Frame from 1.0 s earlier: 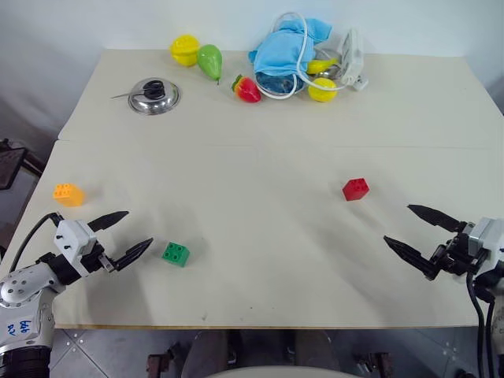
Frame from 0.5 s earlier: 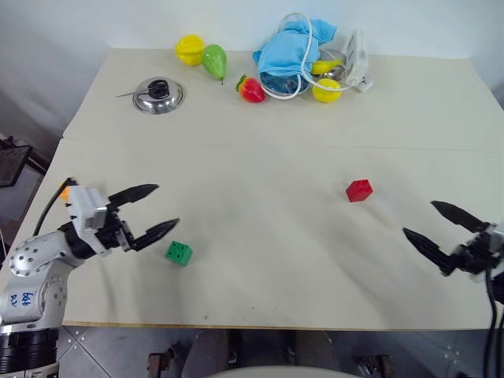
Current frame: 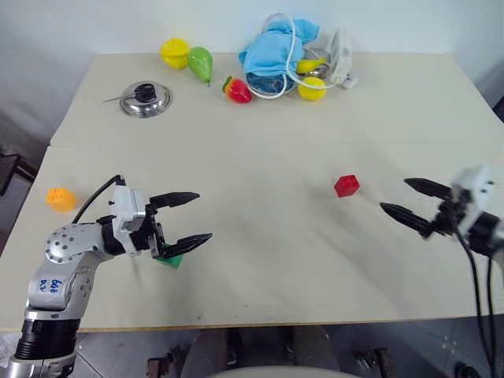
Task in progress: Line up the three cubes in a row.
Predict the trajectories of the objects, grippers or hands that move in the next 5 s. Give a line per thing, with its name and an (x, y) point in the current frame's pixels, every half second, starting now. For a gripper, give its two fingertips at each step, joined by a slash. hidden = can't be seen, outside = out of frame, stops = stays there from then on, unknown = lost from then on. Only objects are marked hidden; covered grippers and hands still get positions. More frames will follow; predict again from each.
red toy block: (346, 186) (359, 190) (340, 200) (316, 212) stops
green toy block: (170, 255) (179, 253) (177, 254) (174, 256) (173, 256) (176, 252) (194, 245) (227, 229) (257, 213) stops
orange toy block: (61, 198) (72, 191) (69, 194) (64, 196) (63, 197) (70, 193) stops
left gripper: (200, 195)/(213, 234) (201, 191)/(215, 229) (201, 194)/(214, 232) (201, 199)/(214, 236) (124, 216)/(150, 239) (120, 232)/(141, 264) (169, 220)/(179, 253) (213, 213)/(218, 237) (253, 203)/(253, 219) (202, 198)/(213, 222) (150, 193)/(173, 226)
right gripper: (403, 180)/(380, 203) (370, 183)/(344, 191) (342, 191)/(327, 205) (314, 201)/(310, 224) (338, 199)/(336, 237) (340, 220)/(340, 264) (353, 225)/(351, 270) (372, 226)/(366, 270) (396, 222)/(383, 264) (367, 212)/(357, 254) (338, 202)/(330, 245)

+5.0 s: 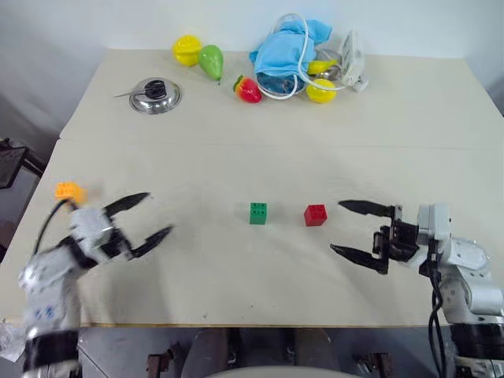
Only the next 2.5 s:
orange toy block: (70, 193) (72, 191) (66, 195) (72, 192) (140, 197) (197, 203)
left gripper: (150, 193)/(173, 226) (24, 261)/(68, 250) (36, 197)/(78, 191) (58, 189)/(80, 188) (136, 187)/(148, 200) (205, 188)/(205, 213)
right gripper: (338, 202)/(330, 245) (326, 202)/(320, 246) (323, 202)/(319, 246) (315, 200)/(306, 243) (340, 209)/(329, 253) (364, 225)/(353, 267)

